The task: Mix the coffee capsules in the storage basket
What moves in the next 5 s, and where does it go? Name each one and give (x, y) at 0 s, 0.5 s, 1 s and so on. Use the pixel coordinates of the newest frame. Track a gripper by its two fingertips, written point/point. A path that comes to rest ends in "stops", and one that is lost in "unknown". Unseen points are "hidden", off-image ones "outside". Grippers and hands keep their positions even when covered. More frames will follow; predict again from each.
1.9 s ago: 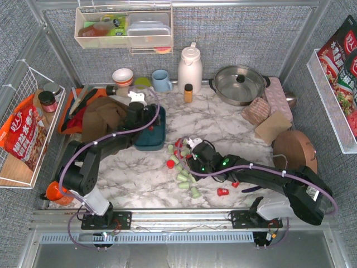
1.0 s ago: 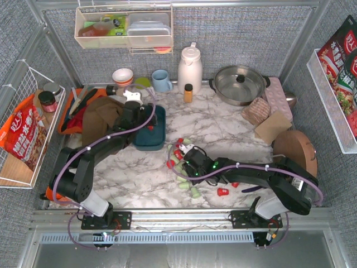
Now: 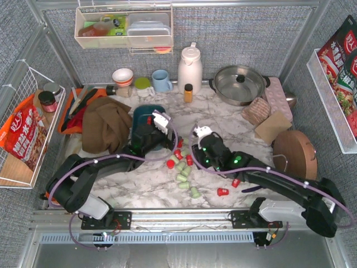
pale green coffee capsule: hidden (201, 143) (199, 144) (196, 145) (187, 138) (168, 123) hidden hidden hidden (157, 133) (157, 133)
red coffee capsule: (189, 160) (189, 160) (189, 160) (189, 160) (189, 160) (189, 160) hidden hidden (193, 150) stops
robot's left gripper: (167, 127)/(182, 137) (185, 135)/(193, 153) (196, 136)/(203, 156) (199, 140)/(203, 152) (193, 136)/(198, 146) (163, 113)/(172, 116) (154, 123)/(163, 122) (148, 125)/(163, 123) (158, 127)/(171, 133) (184, 135)/(192, 153) (192, 138)/(198, 157)
robot's right gripper: (194, 159)/(199, 157) (202, 147)/(207, 145) (195, 148)/(199, 146) (193, 148)/(197, 146) (199, 147)/(208, 144) (204, 151)/(214, 149) (188, 161)/(196, 158) (187, 161)/(194, 158) (190, 154)/(195, 152) (193, 149)/(197, 147) (190, 151)/(194, 149)

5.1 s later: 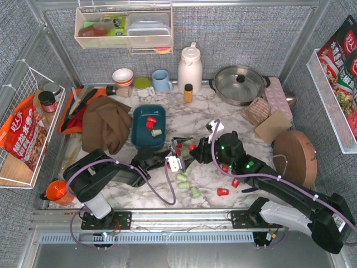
red coffee capsule: (193, 148) (193, 147) (185, 140) (175, 132) hidden (160, 136) (160, 136) hidden hidden (160, 136) (160, 136)
pale green coffee capsule: (186, 152) (186, 152) (186, 152) (186, 152) (186, 152) hidden hidden hidden hidden (188, 146) (179, 140)
robot's left gripper: (192, 139)/(198, 157) (195, 141)/(200, 157) (195, 143)/(199, 153) (173, 128)/(180, 135) (152, 117)/(162, 118) (148, 122)/(162, 123) (149, 122)/(163, 124) (151, 123)/(166, 127) (176, 139)/(185, 157) (189, 140)/(195, 158) (184, 138)/(189, 147)
robot's right gripper: (190, 151)/(194, 149) (191, 150)/(195, 148) (191, 149)/(195, 147) (193, 149)/(202, 145) (184, 149)/(194, 149) (183, 150)/(193, 153) (182, 151)/(190, 155) (188, 152)/(193, 153) (192, 144)/(197, 143) (184, 149)/(189, 148) (184, 148)/(192, 145)

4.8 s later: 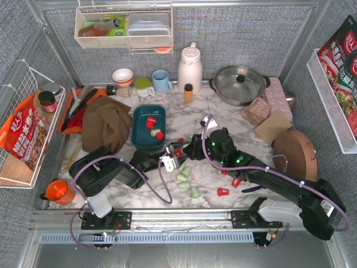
pale green coffee capsule: (186, 147) (165, 127) hidden (145, 133) hidden hidden (145, 133) stops
pale green coffee capsule: (187, 142) (187, 142) hidden hidden hidden hidden (189, 140) (185, 140) (180, 138) hidden hidden
robot's left gripper: (189, 142)/(193, 153) (164, 123)/(173, 128) (150, 121)/(159, 120) (143, 126)/(156, 123) (146, 124)/(160, 124) (154, 125)/(169, 132) (178, 134)/(188, 152) (186, 136)/(192, 150) (181, 134)/(187, 143) (155, 116)/(164, 118) (142, 114)/(150, 114)
robot's right gripper: (183, 149)/(189, 147) (192, 145)/(200, 142) (183, 144)/(189, 138) (182, 145)/(188, 140) (182, 145)/(187, 140) (184, 145)/(187, 142) (187, 144)/(190, 142) (183, 143)/(186, 141) (184, 143)/(189, 140) (182, 151)/(188, 148) (177, 157)/(182, 153)

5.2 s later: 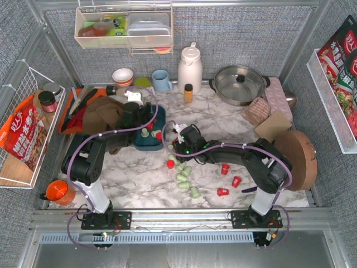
red coffee capsule: hidden hidden (186, 141) (185, 141) (181, 139) (170, 124) hidden hidden (159, 126) stops
robot's left gripper: (139, 113)/(153, 111) (148, 121)/(164, 127) (174, 133)/(183, 151) (185, 137)/(191, 152) (184, 137)/(189, 147) (165, 121)/(173, 127) (158, 110)/(166, 111) (151, 119)/(167, 118) (140, 118)/(157, 117) (142, 116)/(159, 115) (145, 115)/(161, 115)
robot's right gripper: (177, 157)/(182, 154) (180, 151)/(183, 148) (187, 143)/(191, 140) (183, 145)/(187, 143) (182, 146)/(188, 142) (196, 140)/(205, 136) (196, 144)/(205, 140) (193, 148)/(201, 143) (181, 164)/(188, 156) (183, 174)/(189, 165) (182, 175)/(188, 166)

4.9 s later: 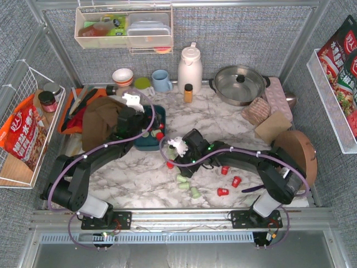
pale green coffee capsule: hidden hidden hidden (195, 144) (190, 146) (188, 147) (183, 141) hidden hidden hidden hidden
robot's left gripper: (144, 115)/(161, 115) (146, 117)/(162, 117) (159, 124)/(174, 132) (186, 132)/(195, 152) (191, 135)/(197, 151) (193, 140)/(197, 150) (190, 138)/(194, 146) (150, 108)/(158, 110) (141, 114)/(159, 115) (136, 117)/(154, 118) (138, 117)/(156, 120)
robot's right gripper: (182, 175)/(188, 166) (184, 173)/(187, 168) (189, 156)/(195, 150) (193, 145)/(201, 141) (188, 146)/(195, 142) (187, 147)/(193, 144) (190, 146)/(199, 141) (193, 149)/(203, 144) (181, 163)/(190, 156) (175, 168)/(183, 159) (176, 169)/(183, 161)

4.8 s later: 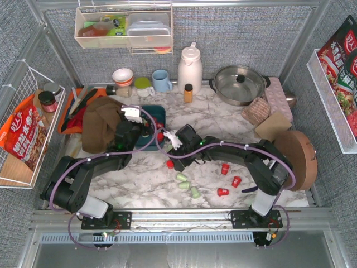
pale green coffee capsule: hidden hidden hidden (189, 147) (186, 146) (182, 142) hidden hidden hidden hidden (157, 126)
robot's left gripper: (137, 117)/(155, 119) (142, 120)/(159, 124) (167, 132)/(178, 148) (189, 136)/(195, 156) (191, 141)/(195, 150) (187, 138)/(191, 146) (156, 110)/(163, 113) (143, 120)/(160, 121) (142, 121)/(160, 124) (149, 122)/(165, 129) (173, 135)/(182, 152)
robot's right gripper: (175, 168)/(182, 160) (178, 167)/(183, 161) (190, 149)/(197, 145) (187, 147)/(194, 143) (184, 148)/(191, 144) (186, 146)/(196, 140) (186, 154)/(195, 148) (174, 159)/(180, 155) (168, 159)/(174, 155) (173, 157)/(178, 153) (188, 144)/(194, 140)

